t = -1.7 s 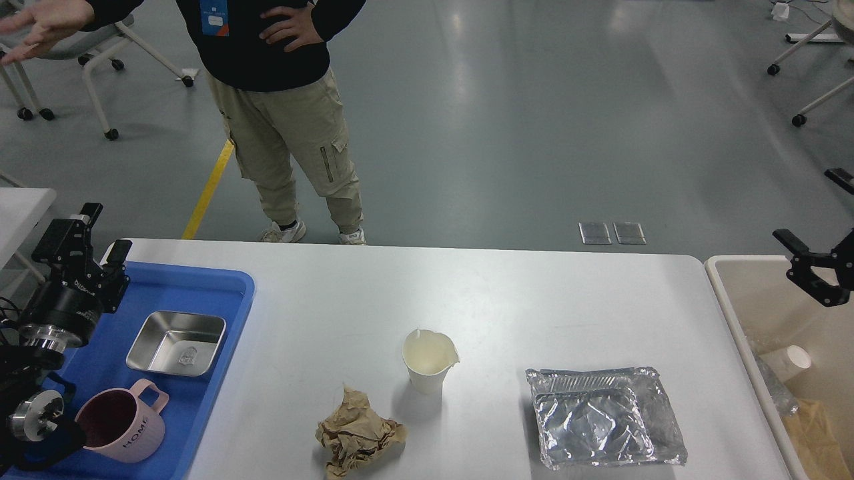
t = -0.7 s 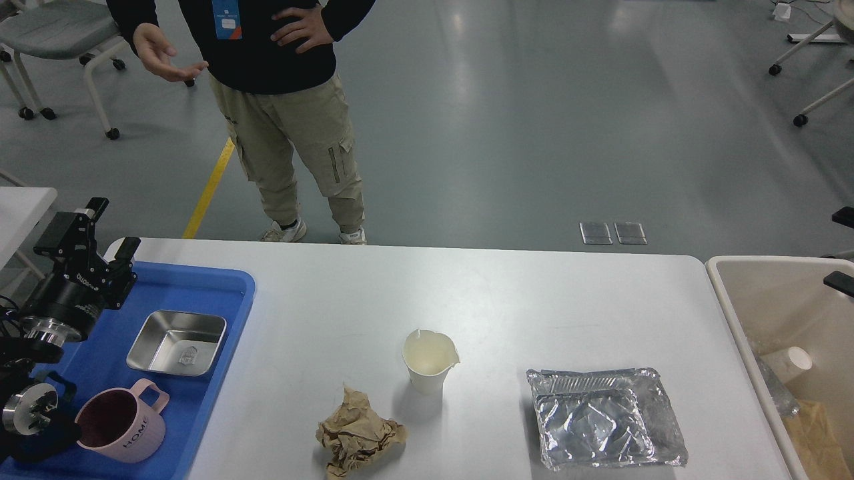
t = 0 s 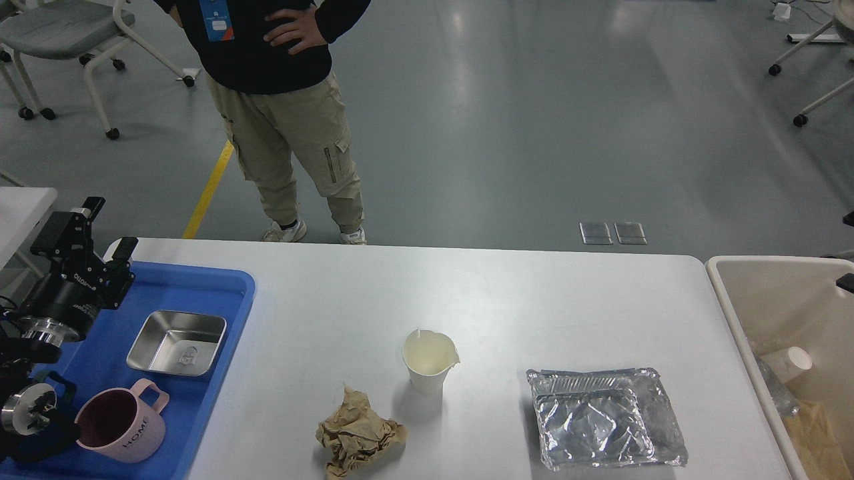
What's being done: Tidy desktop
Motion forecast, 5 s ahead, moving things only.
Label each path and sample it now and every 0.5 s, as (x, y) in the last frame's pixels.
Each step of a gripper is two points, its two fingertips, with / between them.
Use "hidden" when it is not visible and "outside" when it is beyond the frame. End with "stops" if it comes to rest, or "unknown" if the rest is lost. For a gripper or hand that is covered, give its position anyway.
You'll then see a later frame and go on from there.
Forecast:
robot's left gripper: (100, 197)/(130, 234) (100, 198)/(130, 235) (99, 198)/(129, 236) (95, 196)/(126, 235) (87, 195)/(118, 234) (80, 197)/(111, 236) (78, 199)/(108, 238) (76, 199)/(107, 238) (76, 199)/(107, 238) (71, 199)/(101, 239) (65, 199)/(96, 238)
robot's right gripper: (840, 211)/(834, 268) (833, 216)/(829, 273) (795, 250)/(808, 295) (742, 310)/(762, 336) (690, 385)/(714, 409) (665, 386)/(688, 414) (650, 384)/(672, 412) (644, 386)/(663, 413) (662, 384)/(682, 415) (656, 403)/(679, 430) (638, 419)/(661, 441)

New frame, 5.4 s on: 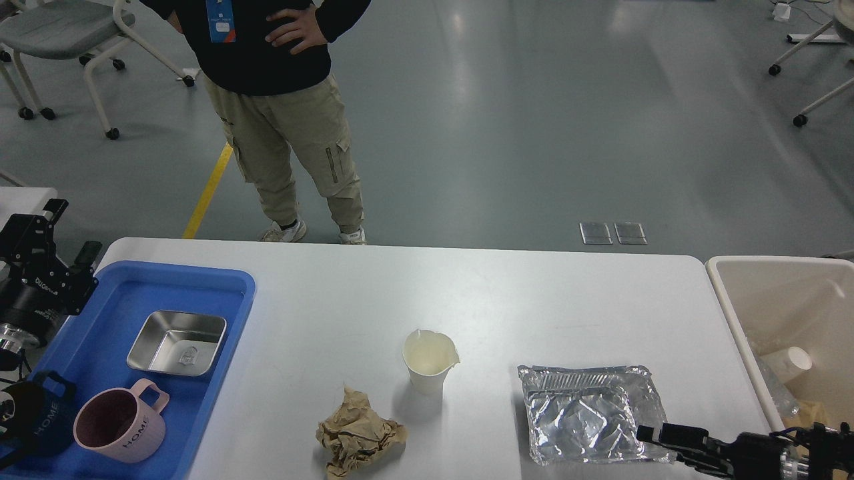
aluminium foil tray: (595, 413) (590, 411) (586, 411) (582, 411) (582, 432) (590, 424) (602, 398) (635, 334) (639, 286) (604, 294) (570, 296)
robot's left gripper: (62, 199)/(93, 238) (58, 206)/(89, 244) (57, 206)/(89, 245) (56, 208)/(89, 246) (49, 214)/(83, 253) (50, 215)/(84, 253) (53, 214)/(88, 253) (57, 215)/(92, 253) (66, 216)/(100, 254) (61, 212)/(96, 250) (66, 206)/(99, 244)
robot's right gripper: (631, 430)/(650, 443) (629, 424)/(646, 435) (613, 441)/(632, 445) (611, 445)/(627, 444) (620, 455)/(620, 455) (620, 452)/(620, 452) (639, 421)/(639, 421) (670, 358)/(670, 358) (676, 327)/(676, 327) (635, 324)/(635, 324) (617, 312)/(617, 312)

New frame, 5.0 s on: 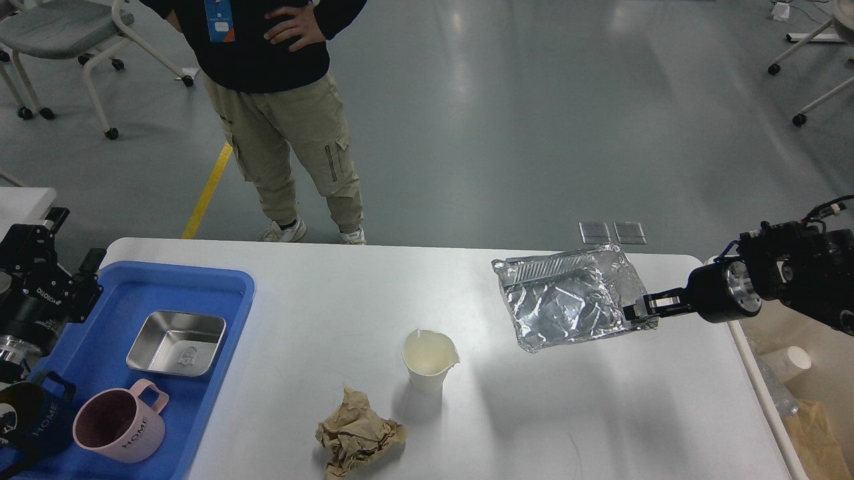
aluminium foil tray: (572, 297) (528, 279) (517, 272) (513, 275) (514, 272) (512, 268) (510, 268) (505, 268) (495, 268) stops
robot's left gripper: (65, 207)/(98, 245) (67, 207)/(97, 247) (106, 191)/(121, 230) (153, 239)/(129, 249) (168, 291)/(136, 267) (151, 320)/(119, 280) (163, 319)/(131, 280) (257, 325)/(231, 288) (329, 339)/(303, 307) (369, 359)/(348, 319) (397, 345)/(373, 309)
robot's right gripper: (620, 313)/(620, 313) (574, 290)/(574, 290) (566, 287)/(566, 287) (561, 288)/(561, 288) (563, 286)/(563, 286) (560, 284)/(560, 284) (559, 283)/(559, 283) (554, 285)/(554, 285) (540, 285)/(540, 285) stops

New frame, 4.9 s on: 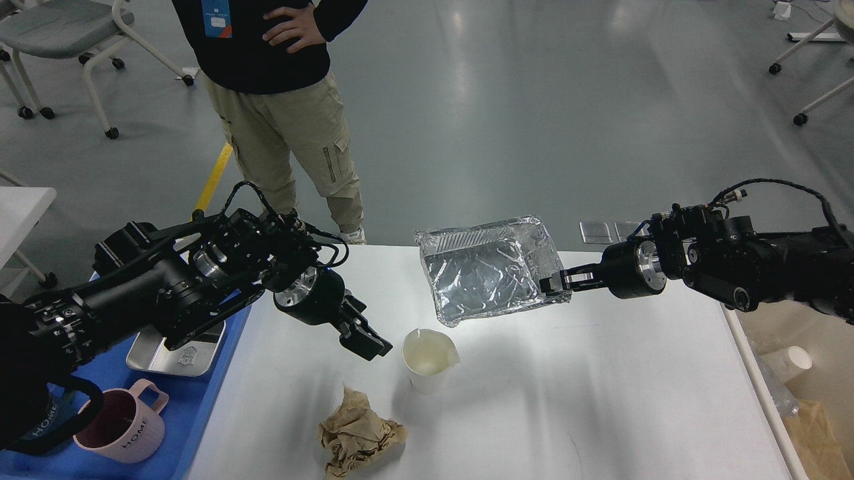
white paper cup: (430, 361) (430, 361) (430, 361) (430, 361) (418, 366) (406, 372) (382, 333) (348, 276) (324, 219) (378, 210) (437, 205)
robot's left gripper: (391, 345)/(366, 308) (414, 346)/(388, 311) (422, 350)/(396, 318) (423, 358)/(407, 339) (402, 347)/(400, 346) (395, 351)/(395, 351) (368, 331)/(368, 330) (315, 276)/(314, 275) (301, 201)/(300, 201) (354, 170)/(352, 170) (431, 168)/(429, 168)

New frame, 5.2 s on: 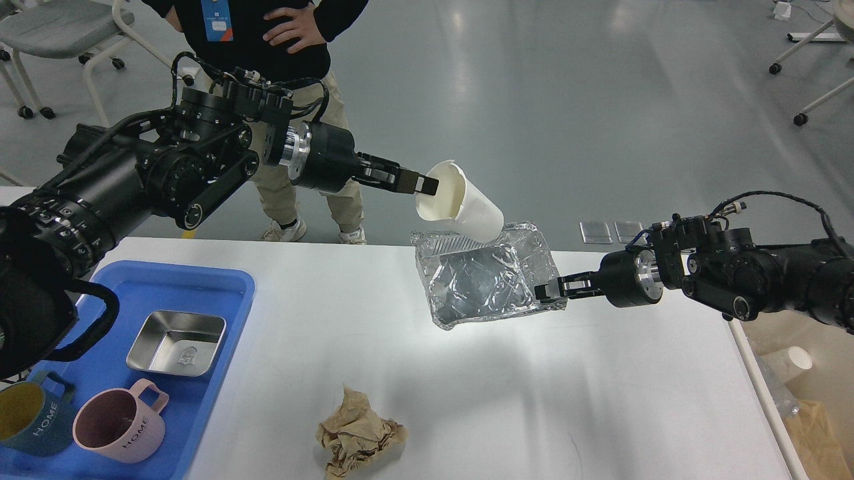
white paper cup: (459, 203) (472, 241) (513, 286) (523, 294) (530, 298) stops
robot's left gripper: (440, 183)/(438, 183) (457, 206)/(452, 203) (487, 177)/(453, 168) (409, 169)/(381, 172) (312, 244)/(289, 245) (258, 293)/(235, 285) (151, 320)/(117, 309) (84, 335)/(36, 326) (155, 367)/(121, 341) (227, 373)/(200, 340) (311, 380)/(292, 343)

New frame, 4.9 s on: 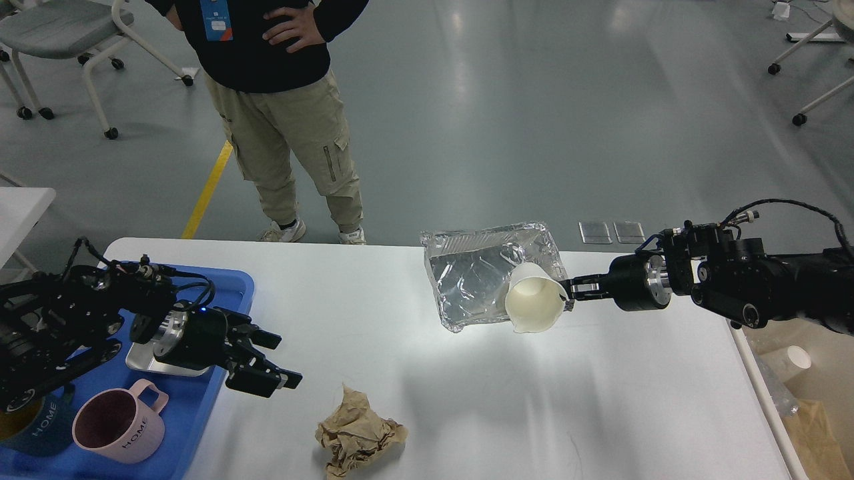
aluminium foil tray: (496, 276) (498, 269) (510, 267) (509, 264) (509, 261) (511, 257) (512, 265) (509, 276) (505, 283) (498, 286) (494, 283)
white paper cup: (534, 297) (536, 292) (547, 289) (547, 288) (546, 286) (548, 283) (549, 291) (547, 301) (543, 307) (538, 310) (534, 307)
crumpled brown paper: (358, 433) (358, 433) (358, 433) (360, 438) (362, 448) (343, 445) (315, 408) (309, 323) (295, 242) (321, 170) (387, 156)
robot's left gripper: (301, 376)/(281, 341) (329, 409)/(314, 368) (388, 421)/(376, 378) (375, 440)/(366, 396) (354, 468)/(353, 443) (323, 452)/(323, 452) (299, 422)/(299, 421) (303, 329)/(302, 328) (280, 253)/(279, 252) (317, 191)/(316, 189) (403, 177)/(401, 174)
robot's right gripper: (539, 292)/(539, 292) (541, 286)/(541, 286) (551, 286)/(551, 286) (551, 284)/(551, 284) (549, 282)/(549, 282) (550, 279)/(550, 279) (552, 286)/(552, 286) (545, 299)/(545, 299) (546, 305)/(546, 305) (540, 305)/(540, 305) (534, 301)/(534, 301)

